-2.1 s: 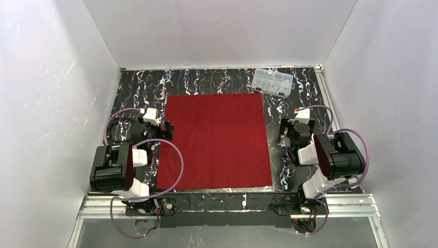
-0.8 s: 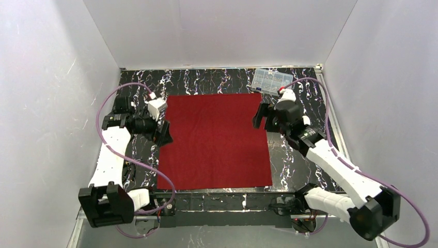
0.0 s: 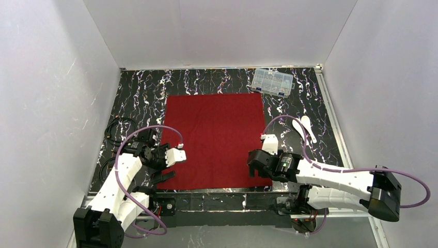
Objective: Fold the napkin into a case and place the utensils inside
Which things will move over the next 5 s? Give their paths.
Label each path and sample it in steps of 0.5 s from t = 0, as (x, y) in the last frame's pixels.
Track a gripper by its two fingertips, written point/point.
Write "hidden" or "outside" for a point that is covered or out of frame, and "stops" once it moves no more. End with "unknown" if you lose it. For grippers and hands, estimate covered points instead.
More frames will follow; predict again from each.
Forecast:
dark red cloth napkin: (215, 142) (215, 142) (215, 142) (215, 142) (215, 142) (214, 142) (213, 139) (213, 134) stops
left gripper: (153, 183)/(174, 174) (153, 184)/(172, 180) (155, 185)/(171, 184) (157, 183)/(167, 182) (158, 180)/(163, 180) (158, 180)/(162, 180) (158, 183)/(162, 184) (158, 184)/(162, 185) (159, 183)/(163, 184) (163, 178)/(166, 178) (167, 172)/(169, 171)
right gripper: (250, 176)/(264, 177) (252, 183)/(264, 184) (258, 178)/(269, 180) (259, 179)/(269, 180) (263, 180)/(270, 182) (265, 176)/(269, 177) (264, 160)/(267, 161) (266, 146)/(269, 147) (266, 142)/(270, 143) stops

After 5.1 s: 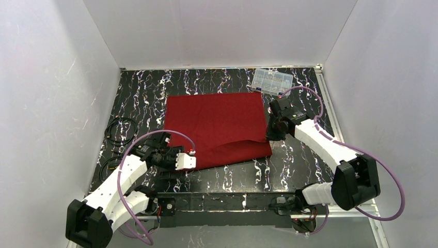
left gripper: (168, 170)/(170, 169) (167, 170)/(169, 169) (166, 167)/(168, 167) (163, 165)/(166, 164) (168, 152)/(171, 151) (178, 135)/(181, 135) (179, 129)/(182, 128) (179, 126)/(181, 126) (179, 124)/(182, 124) stops
right gripper: (268, 140)/(271, 140) (270, 143)/(274, 144) (277, 150)/(280, 151) (277, 148)/(280, 150) (270, 134)/(273, 135) (260, 118)/(264, 118) (257, 111)/(260, 112) (255, 105)/(259, 105) stops

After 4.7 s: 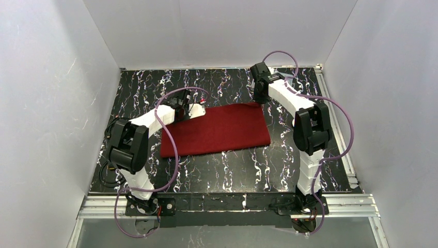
left gripper: (180, 121)/(183, 121) (181, 122)/(184, 121) (181, 123)/(184, 122) (181, 122)/(183, 121) (180, 121)/(183, 120) (181, 123)/(183, 122) (181, 123)/(183, 122) (181, 123)/(183, 122) (178, 122)/(186, 120) (174, 125)/(193, 117) (187, 145)/(201, 135)
right gripper: (256, 103)/(259, 103) (255, 104)/(259, 105) (254, 105)/(257, 105) (255, 103)/(258, 104) (256, 101)/(259, 101) (254, 103)/(257, 103) (250, 101)/(261, 103) (251, 101)/(261, 103) (250, 106)/(259, 108) (249, 107)/(258, 109) (240, 115)/(249, 114)

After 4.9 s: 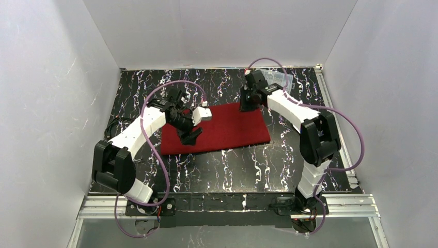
left gripper: (185, 145)/(201, 133) (203, 149)/(208, 147) (209, 149)/(214, 148) (210, 149)/(215, 148) (211, 149)/(216, 148) (204, 150)/(209, 149) (197, 151)/(202, 150) (185, 154)/(190, 153) (169, 157)/(175, 156) (161, 158)/(166, 157) (168, 155)/(173, 154)
right gripper: (242, 111)/(252, 111) (225, 142)/(230, 140) (227, 147)/(231, 144) (225, 146)/(230, 143) (222, 145)/(227, 143) (223, 145)/(228, 143) (223, 145)/(228, 143) stops

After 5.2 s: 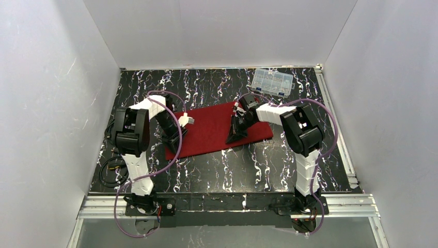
left gripper: (171, 154)/(176, 152) (171, 156)/(176, 154) (169, 158)/(175, 156) (168, 159)/(174, 157) (167, 159)/(173, 157) (167, 159)/(173, 157) (165, 157)/(177, 151) (165, 139)/(178, 135) (162, 122)/(172, 124) (153, 126)/(169, 128) (154, 131)/(167, 133)
right gripper: (227, 143)/(232, 141) (221, 144)/(226, 142) (227, 151)/(232, 149) (239, 149)/(245, 148) (249, 147)/(255, 145) (259, 144)/(264, 143) (262, 133)/(271, 134) (256, 114)/(267, 117) (247, 104)/(260, 106) (247, 111)/(260, 112) (251, 113)/(260, 114)

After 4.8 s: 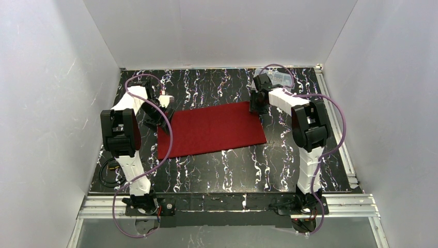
dark red cloth napkin: (211, 129) (211, 129) (221, 132) (227, 132) (230, 132) (222, 131) (213, 131) (210, 131) (207, 131) stops
left gripper: (153, 129)/(168, 132) (157, 133)/(167, 135) (167, 134)/(175, 131) (172, 131)/(179, 128) (175, 129)/(181, 126) (174, 128)/(179, 126) (173, 128)/(178, 125) (168, 131)/(176, 128) (164, 134)/(173, 130) stops
right gripper: (250, 112)/(261, 114) (253, 113)/(258, 114) (266, 125)/(270, 126) (272, 121)/(276, 122) (271, 116)/(275, 117) (246, 113)/(250, 114) (221, 111)/(225, 112) (209, 113)/(213, 113) (198, 115)/(202, 115) (190, 118)/(194, 118) (185, 121)/(191, 121)

